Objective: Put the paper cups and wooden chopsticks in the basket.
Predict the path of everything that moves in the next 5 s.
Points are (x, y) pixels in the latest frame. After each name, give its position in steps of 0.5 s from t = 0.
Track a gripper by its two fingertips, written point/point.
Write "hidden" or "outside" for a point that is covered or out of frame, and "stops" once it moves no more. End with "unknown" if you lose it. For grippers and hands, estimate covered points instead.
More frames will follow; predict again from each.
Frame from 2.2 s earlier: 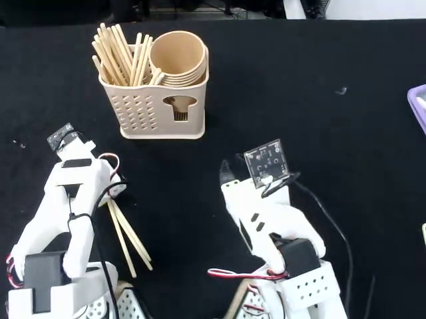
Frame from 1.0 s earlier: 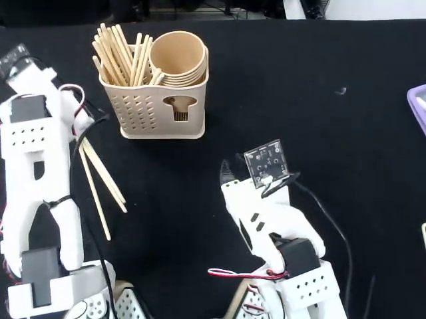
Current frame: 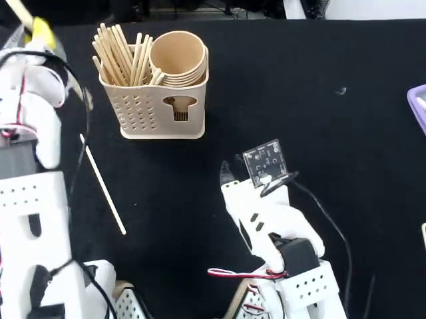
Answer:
wooden chopstick: (103, 184) (103, 184) (103, 184) (103, 184) (103, 184) (103, 184) (103, 184) (103, 184) (93, 176) (65, 112) (68, 34)
wooden chopstick: (49, 52) (81, 49) (113, 46) (120, 59) (121, 77) stops
wooden chopstick: (49, 44) (81, 42) (114, 41) (122, 56) (124, 74) stops
left gripper: (36, 19)/(29, 23) (66, 11)/(58, 15) (96, 4)/(88, 8) (92, 37)/(75, 42) (79, 80)/(52, 86) (81, 110)/(68, 111) (82, 140)/(83, 136) (83, 169)/(99, 160) (79, 157)/(85, 153) (47, 91)/(50, 88) (45, 0)/(38, 0)

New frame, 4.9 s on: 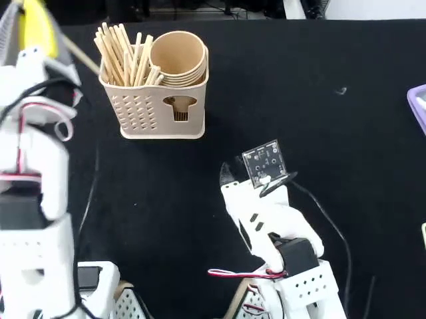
wooden chopstick: (55, 32) (104, 33) (122, 38) (124, 49) (123, 62) (122, 75) (121, 80) stops
left gripper: (26, 0)/(19, 0) (89, 0)/(82, 0) (111, 0)/(100, 0) (107, 41)/(95, 41) (96, 109)/(86, 110) (84, 177)/(76, 178) (90, 206)/(84, 207) (93, 209)/(87, 209) (96, 209)/(90, 209) (109, 210)/(103, 210) (122, 212)/(116, 211)
right gripper: (224, 161)/(238, 156) (224, 161)/(238, 156) (224, 161)/(238, 156) (228, 163)/(240, 158) (233, 165)/(243, 161) (238, 167)/(246, 164) (259, 186)/(265, 185) (262, 198)/(268, 197) (262, 199)/(268, 198) (263, 204)/(269, 202) (264, 208)/(270, 207)

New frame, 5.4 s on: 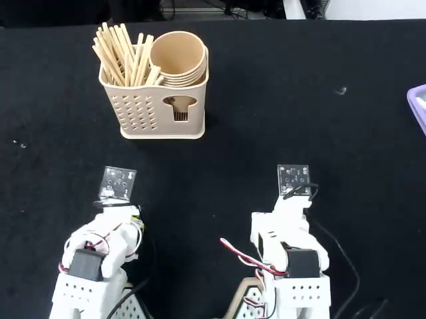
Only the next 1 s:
left gripper: (132, 213)/(126, 211) (118, 211)/(112, 210) (105, 210)/(99, 210)

